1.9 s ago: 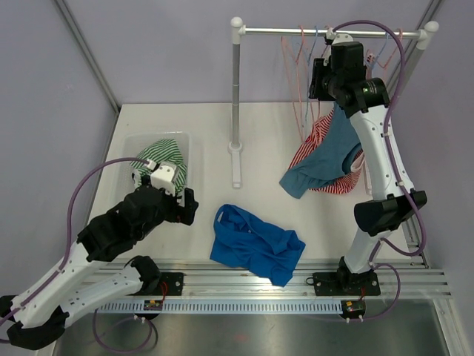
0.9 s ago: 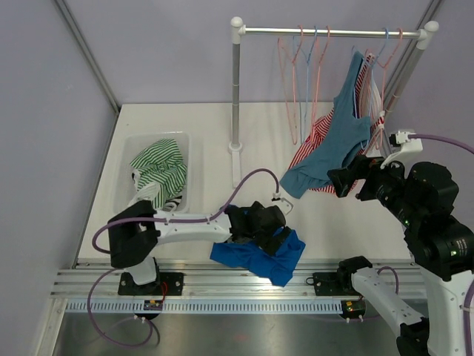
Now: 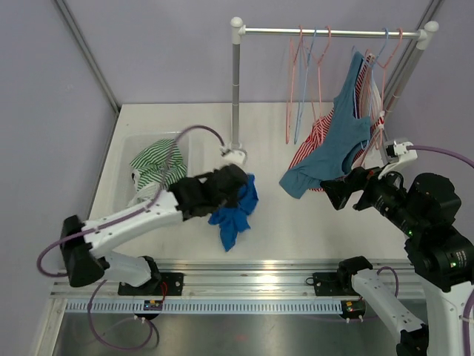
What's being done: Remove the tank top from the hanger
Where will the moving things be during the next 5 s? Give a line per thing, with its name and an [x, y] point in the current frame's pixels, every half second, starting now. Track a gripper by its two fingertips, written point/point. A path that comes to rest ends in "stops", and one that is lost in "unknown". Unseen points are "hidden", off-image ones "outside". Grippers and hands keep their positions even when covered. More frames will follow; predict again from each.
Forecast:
bright blue tank top: [233, 208] [151, 162] [159, 172] stops
teal tank top: [333, 144] [333, 144] [333, 144] [333, 144] [333, 144] [333, 144] [328, 144] [328, 141] [328, 162] [322, 198] [319, 212]
blue wire hanger: [368, 88] [368, 88] [368, 88] [368, 88] [368, 88] [368, 88] [360, 85] [364, 78] [360, 119] [347, 169] [338, 188]
robot's left gripper: [233, 193]/[234, 193] [151, 140]/[152, 140] [170, 172]/[171, 172] [149, 161]/[172, 153] [142, 176]/[169, 170] [151, 184]/[177, 182] [153, 184]/[179, 183] [153, 184]/[179, 183] [164, 173]/[188, 176] [240, 163]/[263, 185] [293, 147]/[318, 170]
robot's right gripper: [323, 181]/[349, 174] [323, 177]/[349, 170] [327, 165]/[353, 161] [343, 121]/[376, 127] [355, 91]/[384, 96] [357, 96]/[374, 99] [358, 98]/[358, 98] [360, 92]/[360, 92] [362, 134]/[362, 134] [354, 196]/[354, 196] [343, 207]/[343, 207]

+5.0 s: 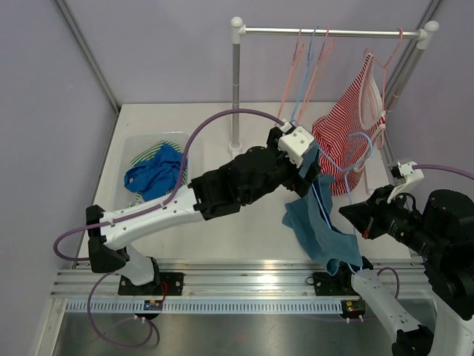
teal tank top: [319, 212] [318, 214] [289, 200] [277, 230] [266, 234] [260, 234] [260, 234] [260, 234] [260, 234] [260, 234] [265, 235]
blue wire hanger: [338, 189] [333, 191] [306, 195] [292, 150] [382, 109] [347, 140] [349, 84] [336, 83] [338, 85] [332, 85] [337, 83]
robot's left gripper: [295, 148]/[319, 170] [301, 153]/[301, 153] [222, 139]/[222, 139] [236, 187]/[236, 187] [223, 198]/[223, 198] [187, 189]/[214, 199] [180, 199]/[205, 212] [181, 199]/[206, 212] [203, 198]/[228, 209] [250, 221]/[272, 235] [267, 237]/[267, 237]
robot's right gripper: [342, 207]/[342, 207] [339, 210]/[339, 210] [327, 223]/[327, 223] [299, 183]/[299, 183] [365, 147]/[365, 147] [345, 156]/[345, 156] [347, 93]/[347, 93] [336, 96]/[336, 96] [330, 97]/[357, 100] [360, 131]/[396, 134] [328, 160]/[355, 154]

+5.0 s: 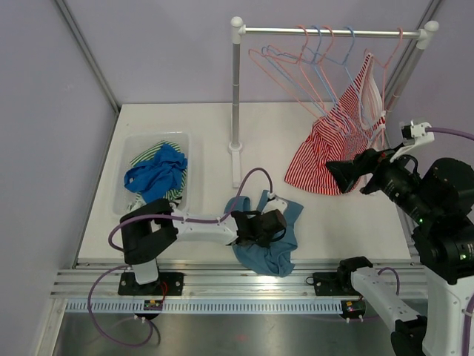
bright blue tank top: [156, 171] [156, 171] [153, 179] [155, 184] stops
teal tank top: [265, 235] [223, 175] [165, 159] [163, 172] stops
red and white striped tank top: [339, 142] [339, 142] [339, 142] [339, 142] [339, 142] [339, 142] [337, 140] [336, 139] [338, 132] [333, 177] [321, 205]
pink wire hanger: [380, 88] [380, 88] [380, 88] [380, 88] [380, 88] [380, 87] [378, 87] [376, 85] [384, 76] [375, 141] [355, 184]
robot's left gripper: [266, 236]/[266, 236] [213, 163]/[213, 163] [154, 148]/[154, 148] [160, 176]/[160, 175] [139, 161]/[164, 152] [127, 165]/[155, 157] [147, 174]/[174, 172] [151, 176]/[177, 176] [155, 175]/[180, 178] [187, 155]/[210, 164] [283, 139]/[308, 161]
robot's right gripper: [329, 161]/[356, 155] [328, 167]/[355, 158] [325, 165]/[351, 155] [330, 138]/[358, 137] [360, 116]/[396, 122] [368, 93]/[399, 99] [367, 98]/[378, 99] [371, 95]/[371, 95] [377, 91]/[377, 91] [371, 155]/[371, 155] [353, 200]/[353, 200]

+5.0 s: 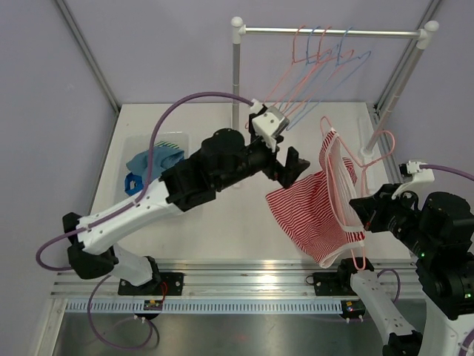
red and white striped tank top: [321, 205] [318, 209] [314, 213] [283, 219] [270, 234] [263, 231] stops
pink wire hanger: [355, 184] [347, 194] [339, 204] [319, 197] [305, 153] [379, 125] [372, 114] [373, 82] [367, 81] [364, 87] [364, 86]
robot's left gripper: [283, 139]/[308, 161] [305, 145]/[320, 157] [286, 143]/[286, 143] [223, 143]/[223, 143] [231, 192]/[231, 192] [204, 193]/[216, 196] [175, 190]/[204, 196] [177, 195]/[205, 203] [181, 198]/[209, 206] [201, 200]/[227, 209] [238, 218]/[261, 232]
robot's right gripper: [353, 200]/[353, 200] [346, 207]/[346, 207] [342, 218]/[342, 218] [333, 220]/[333, 220] [301, 166]/[301, 166] [383, 143]/[383, 143] [357, 133]/[357, 133] [370, 87]/[370, 87] [362, 93]/[362, 93] [352, 96]/[378, 99] [381, 121]/[418, 130]

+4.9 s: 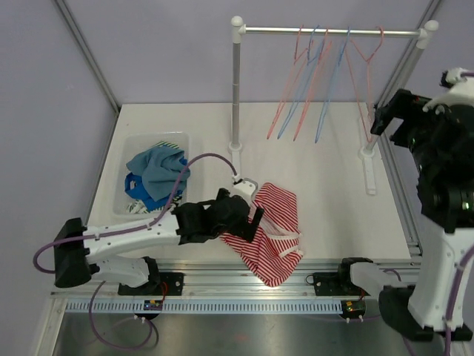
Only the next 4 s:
red and white striped tank top: [261, 231] [264, 232] [254, 218] [201, 155] [156, 161] stops
robot's left gripper: [232, 214]/[256, 227] [259, 227]/[281, 241] [257, 226]/[257, 227] [182, 137]/[182, 137] [150, 154]/[151, 154] [160, 170]/[161, 170] [142, 154]/[166, 151] [125, 152]/[157, 146] [96, 198]/[130, 189]
robot's right gripper: [380, 111]/[417, 119] [338, 160]/[366, 160] [337, 169]/[364, 165] [337, 171]/[365, 166] [335, 174]/[363, 168] [333, 181]/[361, 171] [330, 182]/[357, 171] [339, 171]/[368, 171] [352, 183]/[384, 185]

